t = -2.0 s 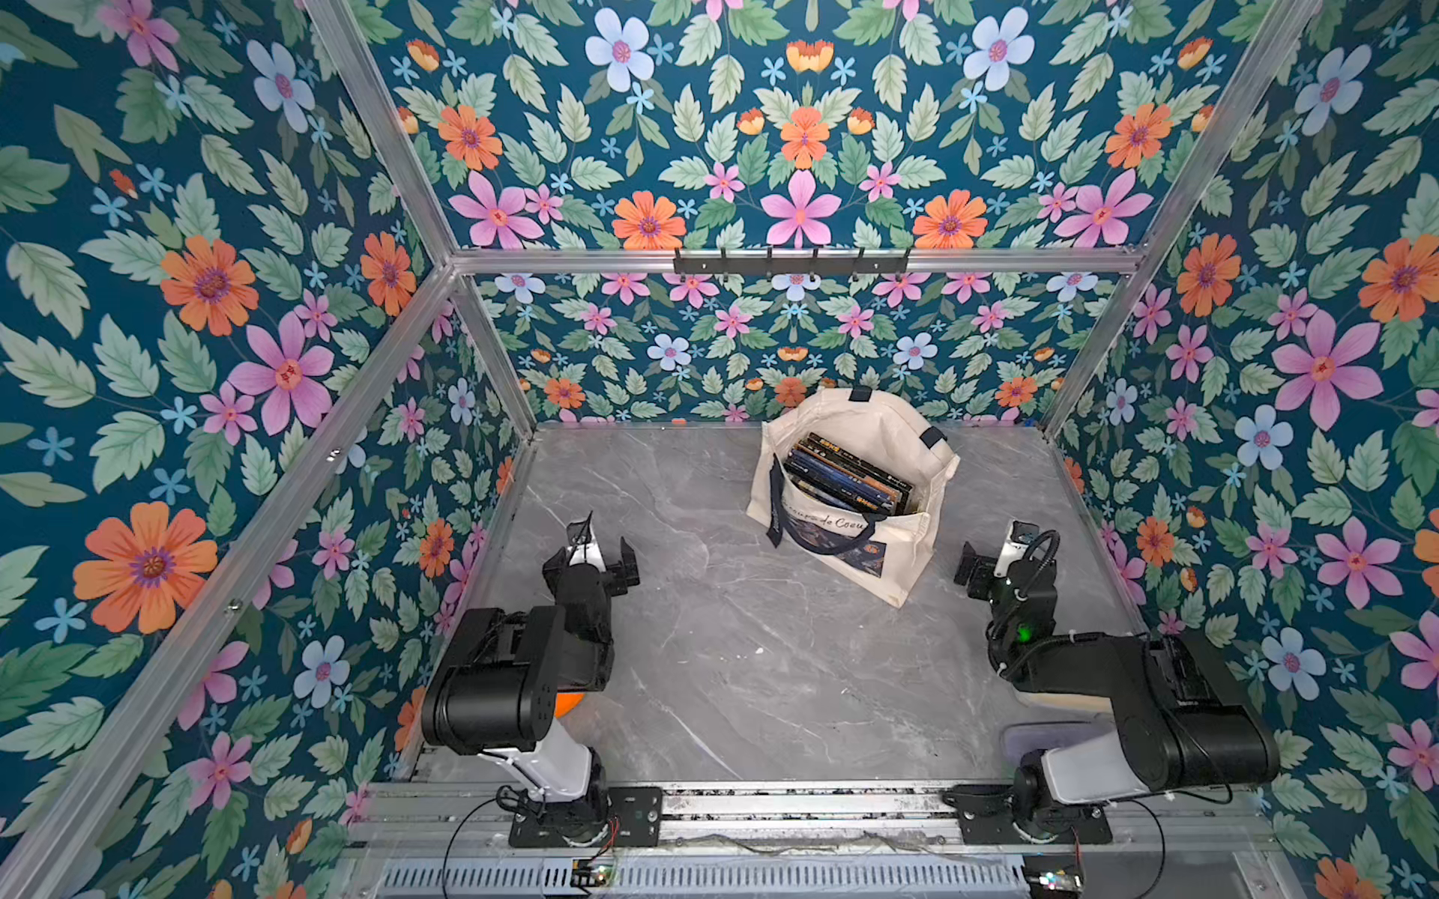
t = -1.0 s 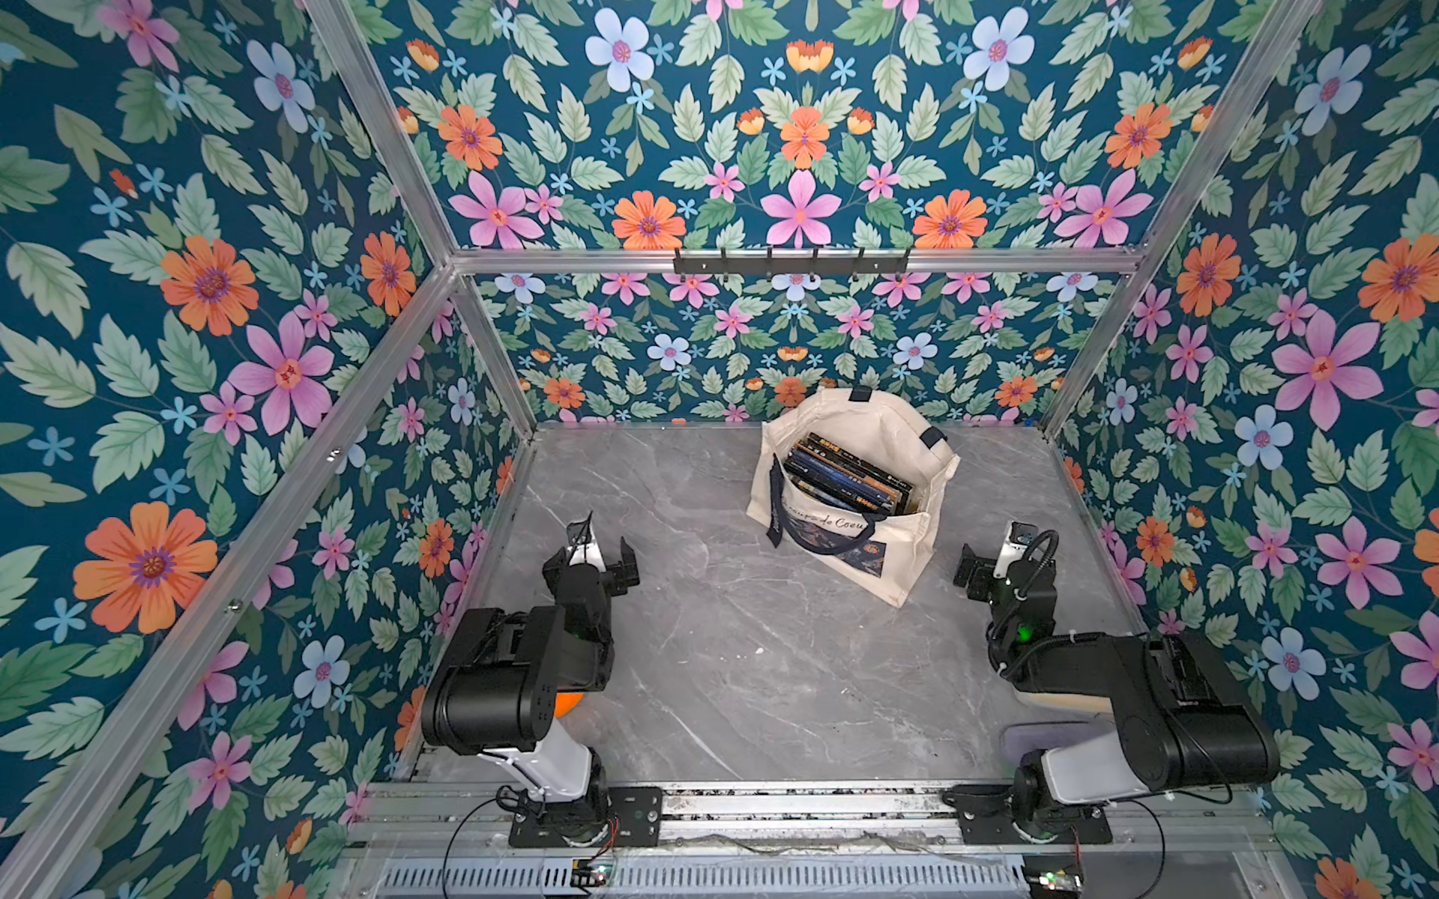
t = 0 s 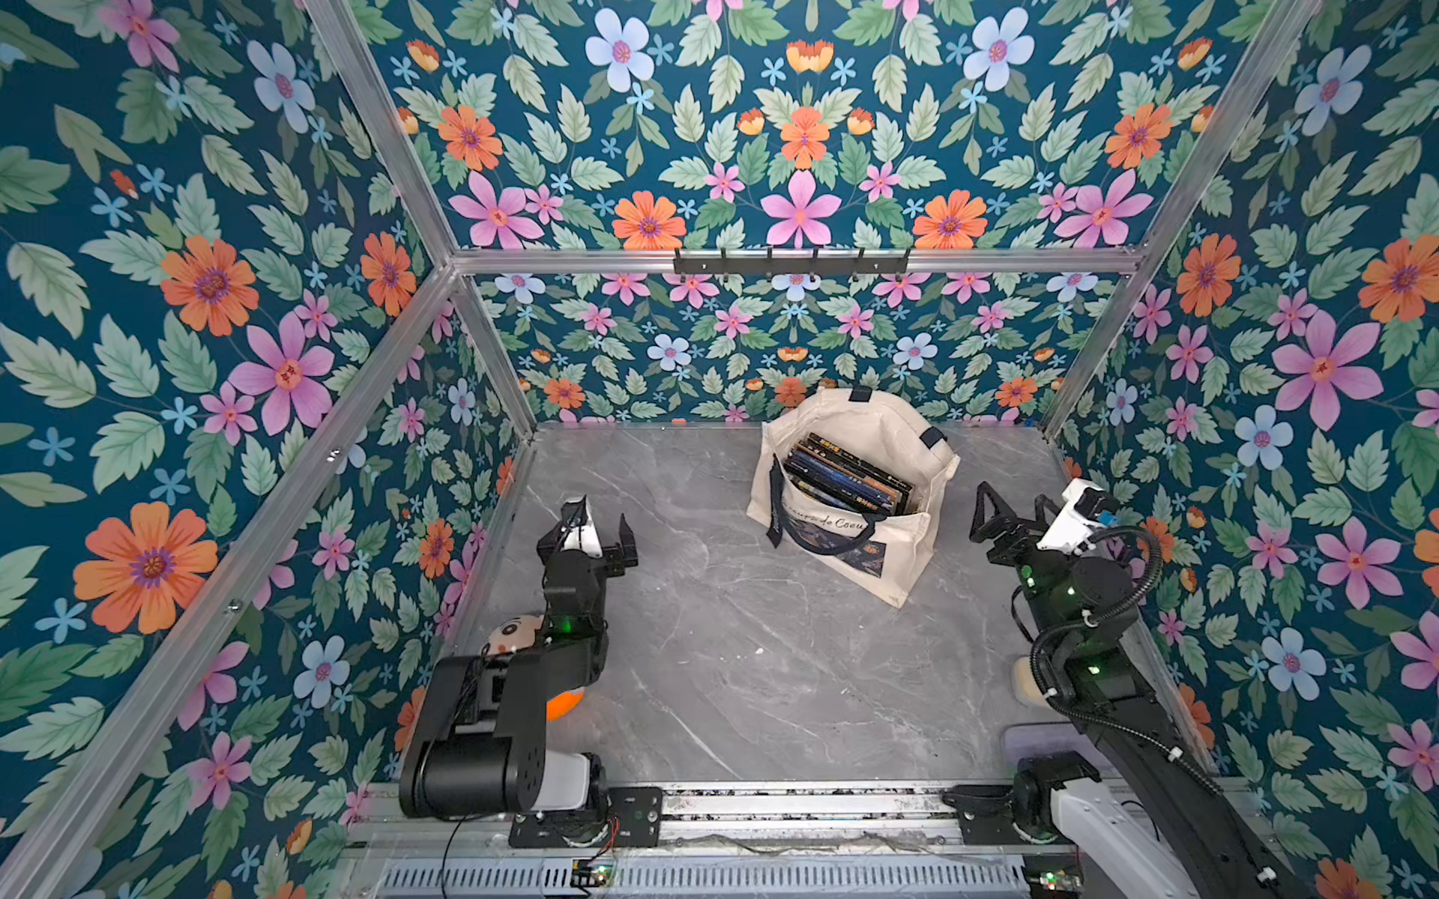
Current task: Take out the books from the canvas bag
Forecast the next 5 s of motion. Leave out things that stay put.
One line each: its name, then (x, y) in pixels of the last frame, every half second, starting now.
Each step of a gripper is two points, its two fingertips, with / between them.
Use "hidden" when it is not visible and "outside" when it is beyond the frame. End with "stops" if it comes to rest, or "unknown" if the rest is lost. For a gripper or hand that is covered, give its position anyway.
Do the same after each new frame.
cream canvas tote bag: (852, 494) (852, 494) (852, 494) (852, 494) (852, 494) (854, 494) (854, 494) (857, 497) (852, 497) (803, 509) (753, 521)
black book with yellow title: (854, 474) (854, 474) (854, 474) (854, 474) (854, 474) (854, 474) (854, 474) (854, 476) (850, 483) (796, 498) (742, 512)
dark blue book: (839, 490) (839, 490) (839, 490) (839, 490) (839, 490) (839, 490) (839, 490) (839, 492) (834, 497) (786, 517) (737, 537)
dark red patterned book: (848, 481) (848, 481) (848, 481) (848, 481) (848, 481) (848, 481) (848, 481) (848, 483) (843, 490) (791, 507) (740, 524)
robot's left gripper: (562, 524)/(620, 518) (580, 443)/(630, 430) (689, 349)/(740, 350) (750, 381)/(799, 399) (756, 398)/(801, 418) (767, 411)/(799, 427) (782, 424)/(784, 425) (774, 422)/(775, 423) (752, 429)/(753, 430) (688, 480)/(690, 480) (644, 528)/(645, 527)
robot's right gripper: (981, 485)/(1034, 497) (977, 495)/(1022, 513) (926, 525)/(976, 535) (933, 544)/(984, 554) (926, 546)/(973, 555) (919, 549)/(966, 557) (917, 549)/(964, 556) (918, 550)/(963, 558) (914, 551)/(960, 560) (873, 556)/(919, 560) (789, 556)/(836, 562)

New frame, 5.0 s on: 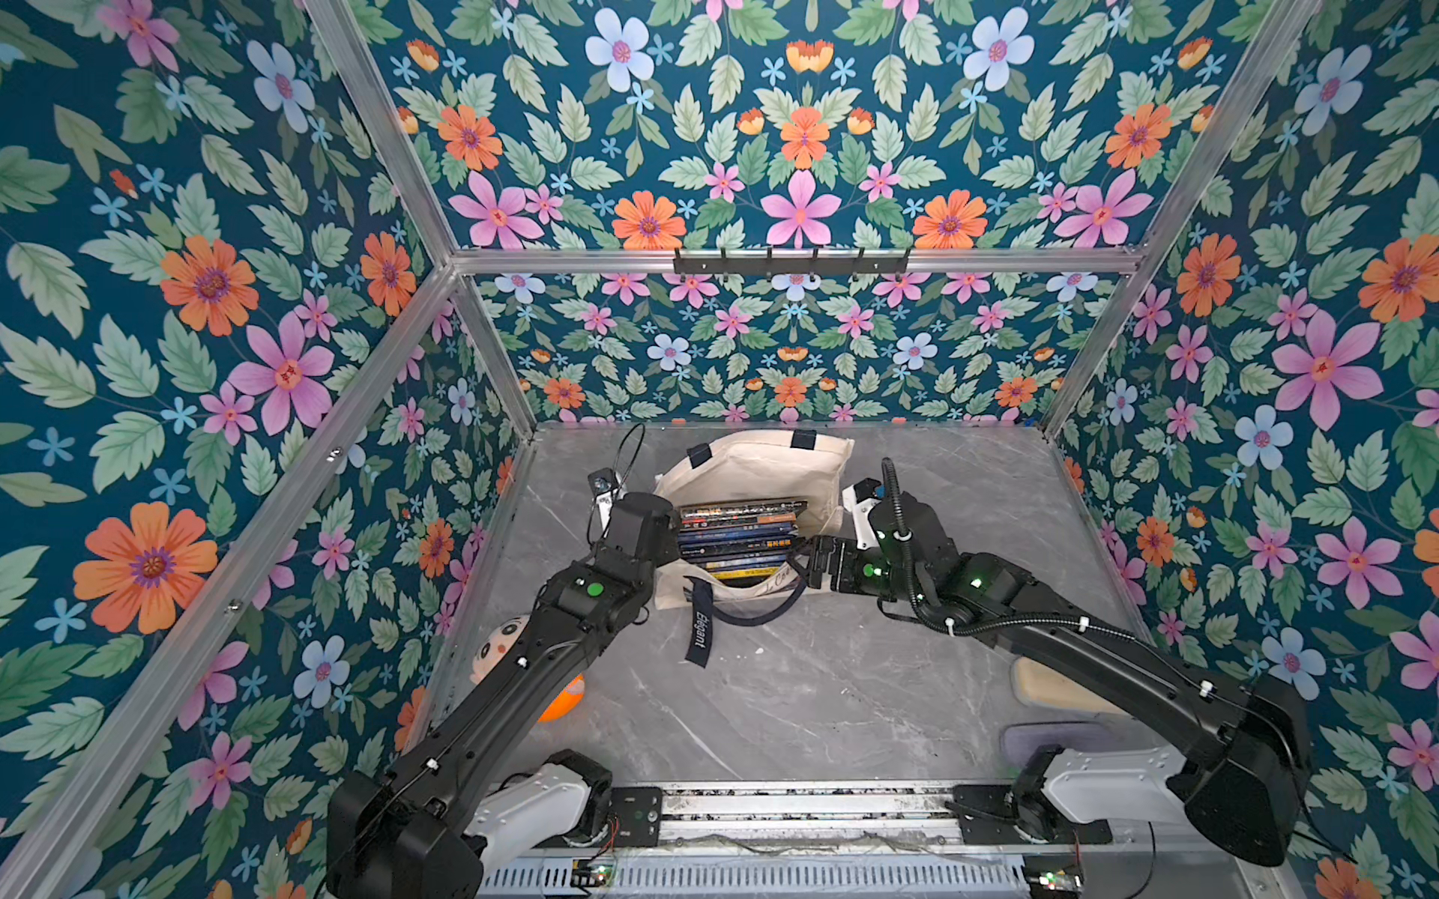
cream canvas tote bag: (753, 521) (751, 521) (751, 530) (749, 578) (735, 535) stops
black book with yellow title: (742, 512) (742, 511) (742, 517) (755, 539) (749, 497) stops
dark blue book: (737, 537) (739, 537) (747, 546) (758, 573) (753, 533) stops
dark red patterned book: (740, 524) (741, 523) (744, 530) (755, 555) (751, 512) stops
yellow book: (742, 571) (748, 572) (764, 580) (764, 611) (760, 566) stops
robot's left gripper: (644, 528)/(645, 527) (648, 529)/(650, 528) (673, 544)/(675, 543) (695, 589)/(697, 589) (706, 564)/(708, 564) (700, 575)/(701, 575) (703, 575)/(705, 575) (705, 575)/(707, 576) stops
robot's right gripper: (789, 556)/(836, 562) (776, 554)/(809, 560) (810, 600)/(814, 601) (818, 641)/(821, 642) (806, 580)/(809, 581) (804, 588)/(838, 596) (764, 566)/(785, 570) (740, 546)/(756, 554) (740, 524)/(756, 534) (738, 513)/(751, 524) (736, 491)/(745, 500)

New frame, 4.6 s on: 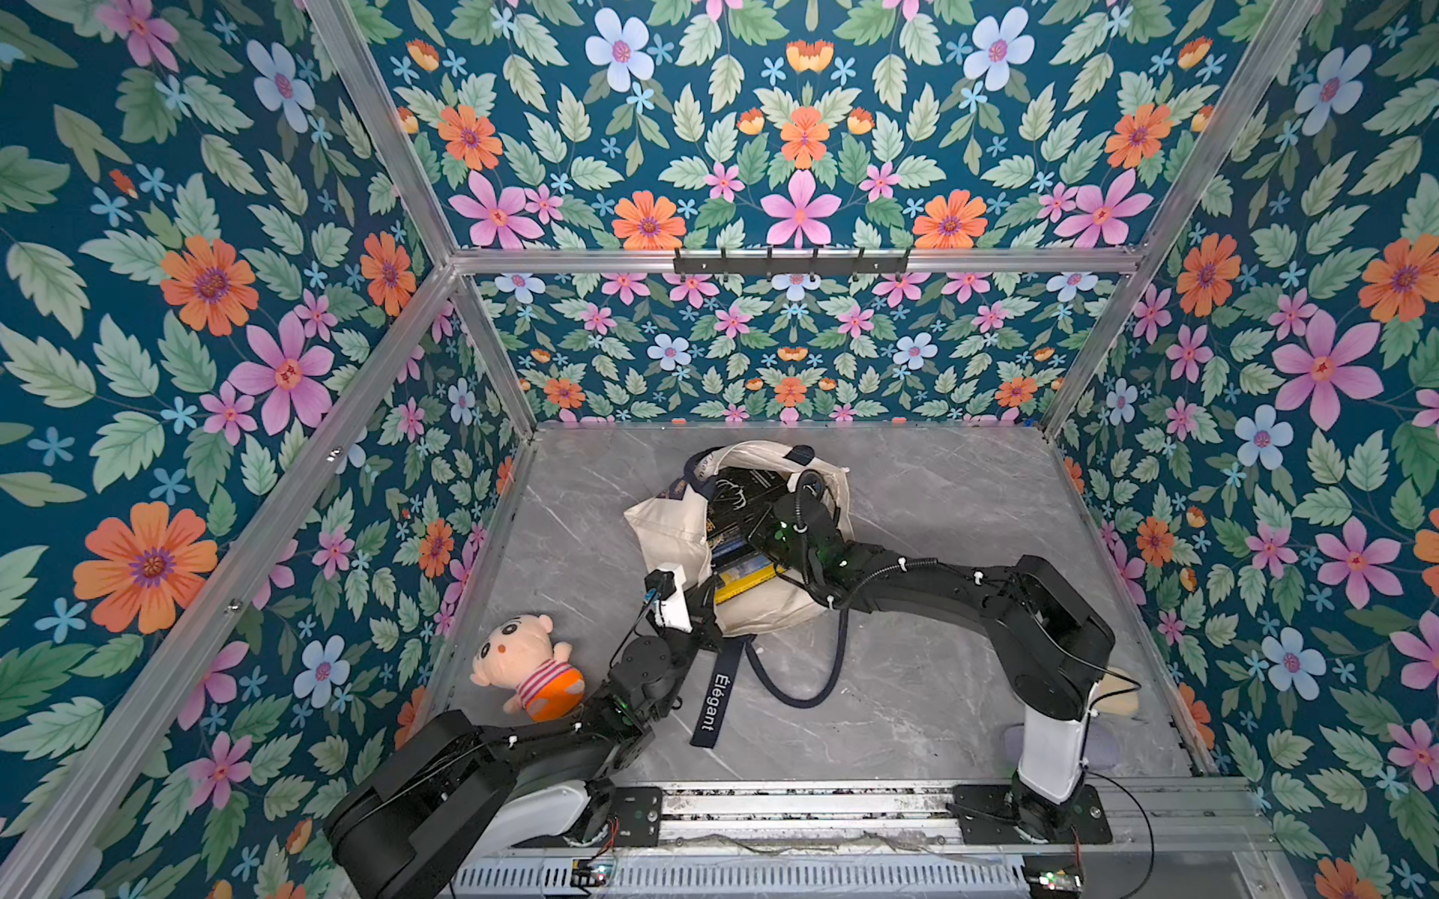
black book with yellow title: (747, 499) (747, 494) (747, 491) (751, 494) (758, 512) (908, 504) (991, 526) (989, 542) (959, 534) stops
robot's right gripper: (740, 510)/(752, 519) (732, 490)/(742, 499) (721, 491)/(725, 495) (732, 497)/(738, 500) (762, 511)/(768, 511) (898, 505)/(904, 506) (986, 534)/(991, 539) (985, 554)/(987, 560) (959, 537)/(960, 543) (957, 534)/(962, 567) (955, 524)/(971, 573)

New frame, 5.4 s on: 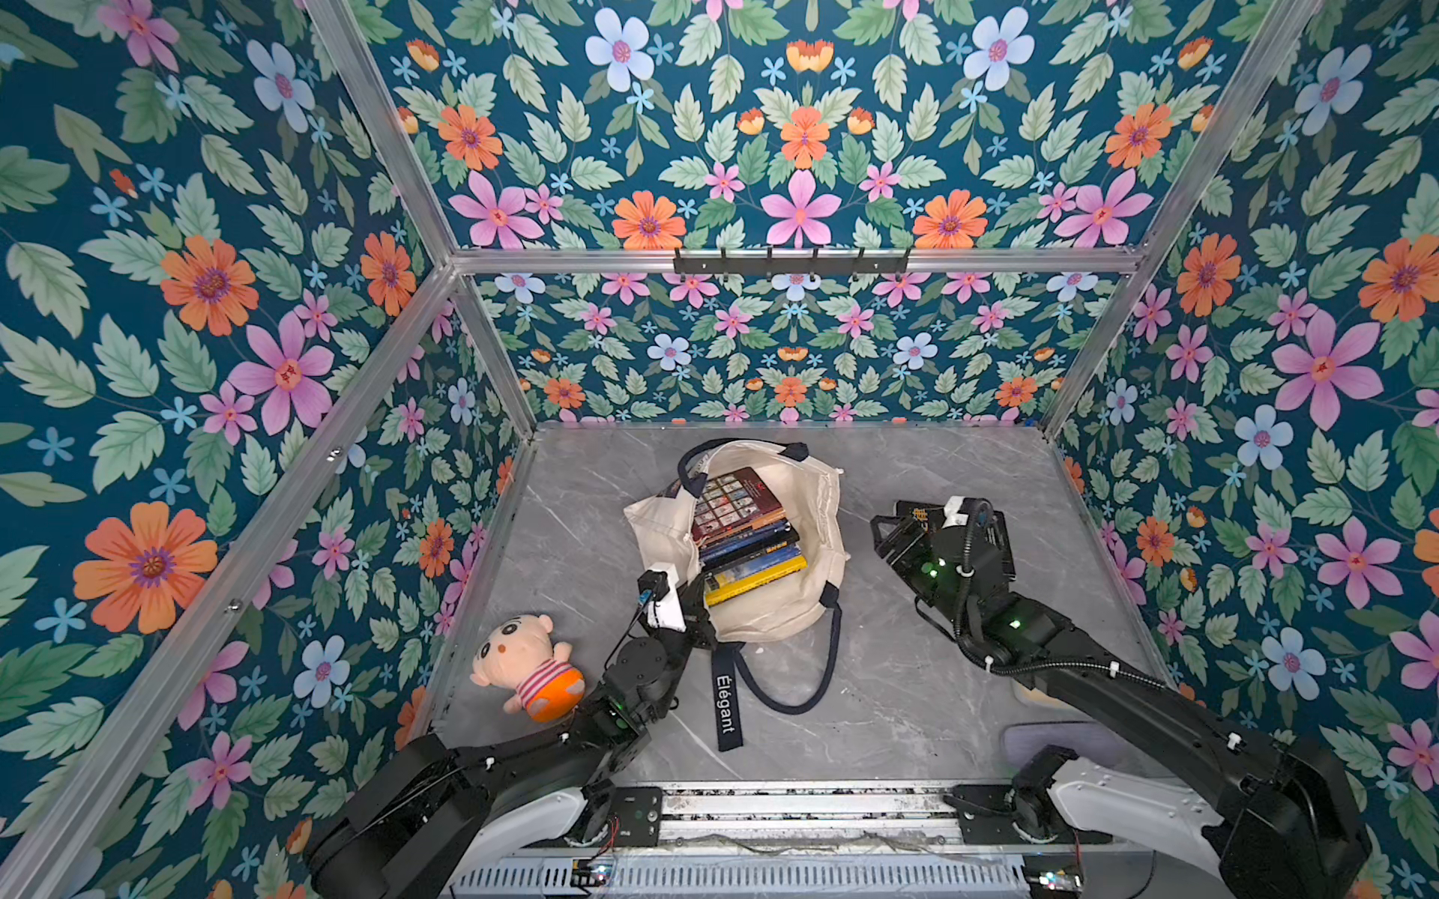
cream canvas tote bag: (740, 544) (740, 544) (740, 543) (736, 538) (726, 528) (717, 522) (714, 526) (718, 539) stops
robot's right gripper: (875, 520)/(900, 546) (771, 521)/(802, 539) (721, 512)/(747, 526) (717, 508)/(738, 524) (723, 495)/(739, 512) (717, 493)/(728, 503) (727, 505)/(740, 514) (766, 567)/(782, 575) (767, 622)/(782, 629) (736, 572)/(765, 584) (727, 531)/(752, 545)

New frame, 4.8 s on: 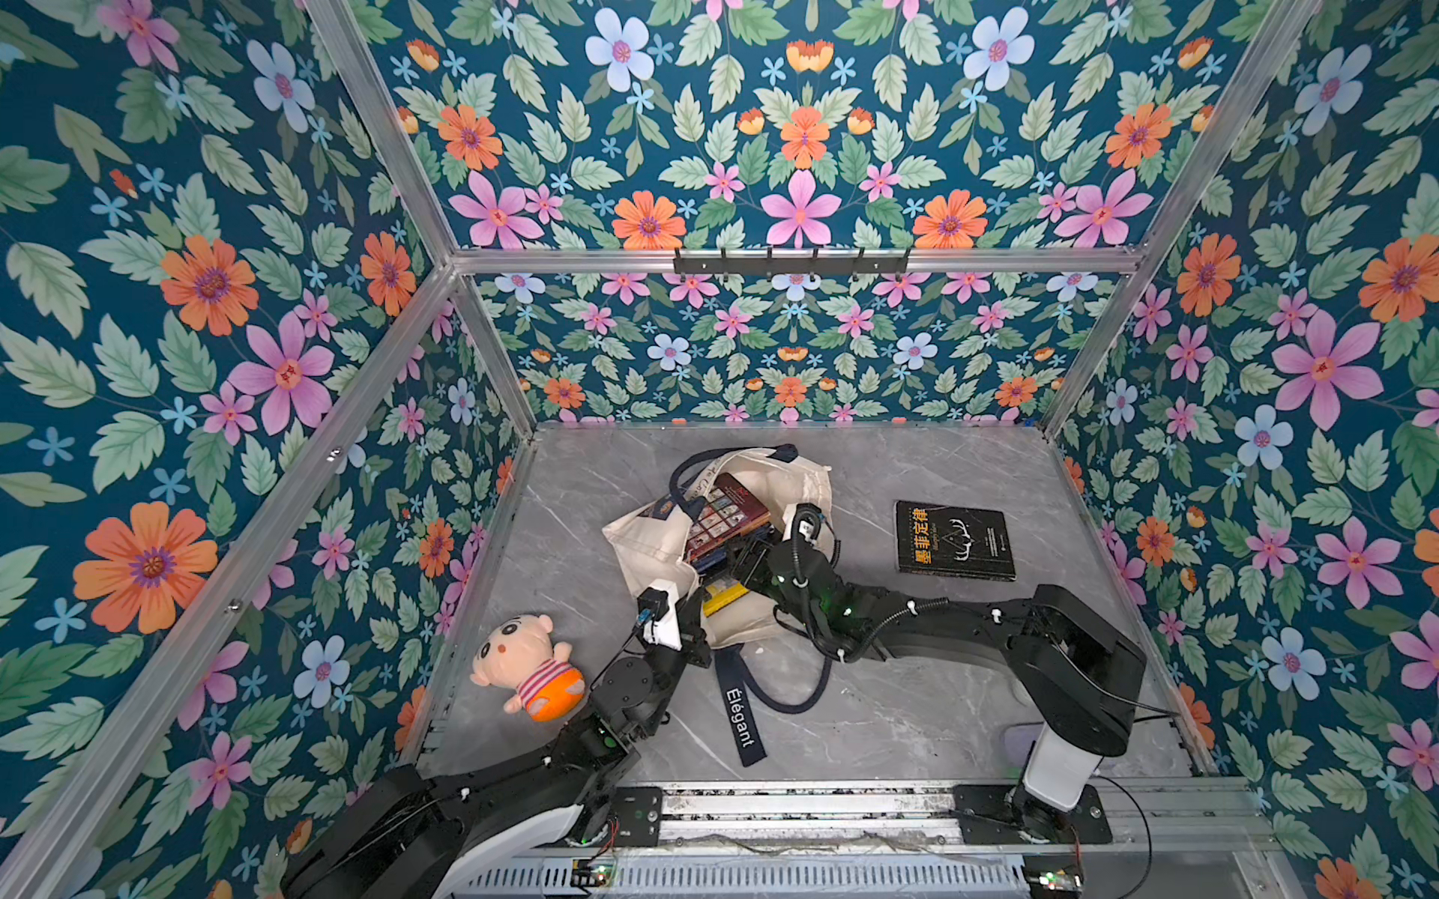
dark blue book: (731, 544) (732, 542) (733, 542) (733, 542) (733, 540) (735, 543) (739, 548) (744, 552) (753, 552) (774, 559) (842, 556)
robot's left gripper: (700, 588)/(701, 588) (707, 590)/(709, 591) (712, 592)/(714, 593) (717, 594)/(718, 595) (720, 596)/(721, 597) (725, 599)/(727, 600) (725, 599)/(727, 600) (726, 600)/(727, 601) (727, 601)/(728, 602) (718, 598)/(719, 598) (713, 598)/(715, 598)
robot's right gripper: (729, 541)/(758, 555) (744, 545)/(761, 557) (748, 533)/(762, 544) (738, 536)/(751, 546) (755, 527)/(766, 536) (759, 521)/(762, 523) (779, 537)/(782, 539) (763, 544)/(781, 558) (745, 552)/(747, 554) (787, 552)/(789, 554) (825, 543)/(828, 543)

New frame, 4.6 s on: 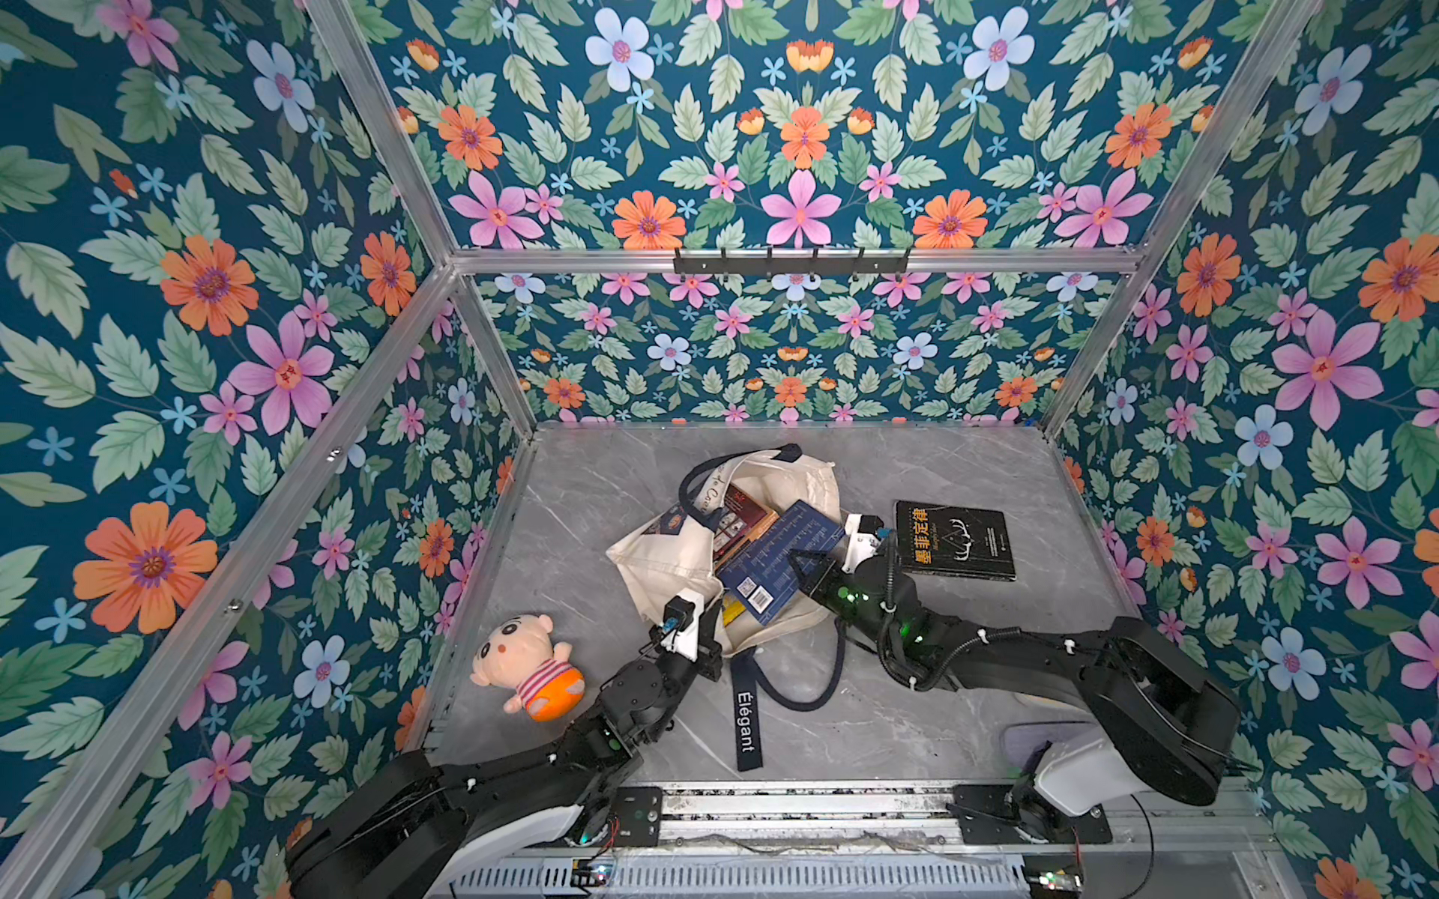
dark blue book: (780, 562) (858, 554) (936, 546) (974, 540) (961, 539) stops
robot's right gripper: (791, 552)/(794, 554) (850, 542)/(853, 543) (975, 537)/(977, 540) (978, 533)/(979, 536) (965, 547)/(966, 551) (964, 543)/(965, 554) (957, 529)/(964, 571) (957, 535)/(969, 584) (867, 546)/(893, 571) (782, 560)/(805, 573) (745, 556)/(761, 567)

